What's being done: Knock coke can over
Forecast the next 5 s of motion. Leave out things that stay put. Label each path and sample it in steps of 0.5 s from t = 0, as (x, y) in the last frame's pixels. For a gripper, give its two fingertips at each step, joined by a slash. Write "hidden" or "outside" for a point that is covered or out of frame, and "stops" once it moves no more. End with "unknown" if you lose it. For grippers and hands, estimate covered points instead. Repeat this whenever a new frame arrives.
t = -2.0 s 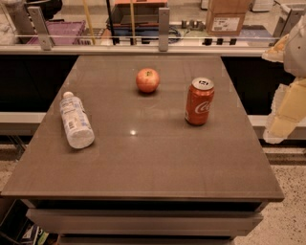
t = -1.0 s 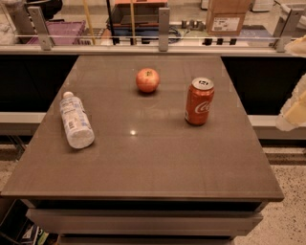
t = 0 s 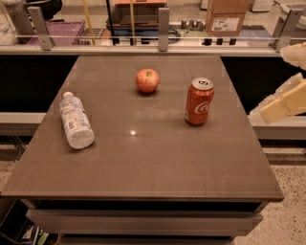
robot gripper: (252, 118)/(283, 52) (238, 120)/(274, 57) (237, 119)/(273, 57) (229, 122)/(262, 66) (219, 126)/(250, 76) (211, 129)/(240, 83) (206, 128)/(235, 84) (200, 123)/(229, 81) (194, 119)/(225, 82) (186, 116)/(219, 84) (179, 111)/(208, 84)

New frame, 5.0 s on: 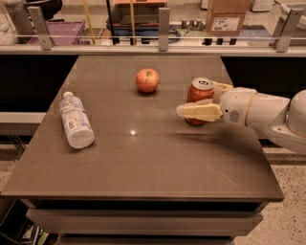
red coke can: (199, 101) (198, 102) (197, 102) (198, 100) (203, 95) (208, 96) (213, 97) (214, 100) (214, 102) (211, 103) (208, 103)
robot gripper: (179, 111)/(208, 84) (180, 105)/(201, 87) (180, 103)/(198, 88) (181, 102)/(198, 86) (185, 99)/(201, 80) (190, 101)/(205, 81) (195, 103)/(207, 83) (195, 108)/(206, 87) (196, 112)/(205, 91) (194, 113)/(202, 93) (192, 115)/(199, 95)

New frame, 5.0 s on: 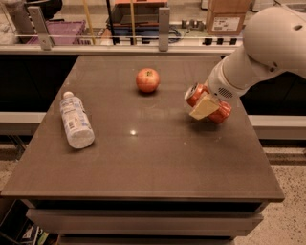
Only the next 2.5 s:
red coke can: (208, 103) (207, 106) (208, 107) (208, 108) (208, 106) (195, 111)
robot gripper: (192, 115)/(199, 95) (192, 118)/(198, 97) (193, 120)/(199, 99) (193, 120)/(199, 99) (193, 119)/(199, 98) (192, 129)/(203, 92)

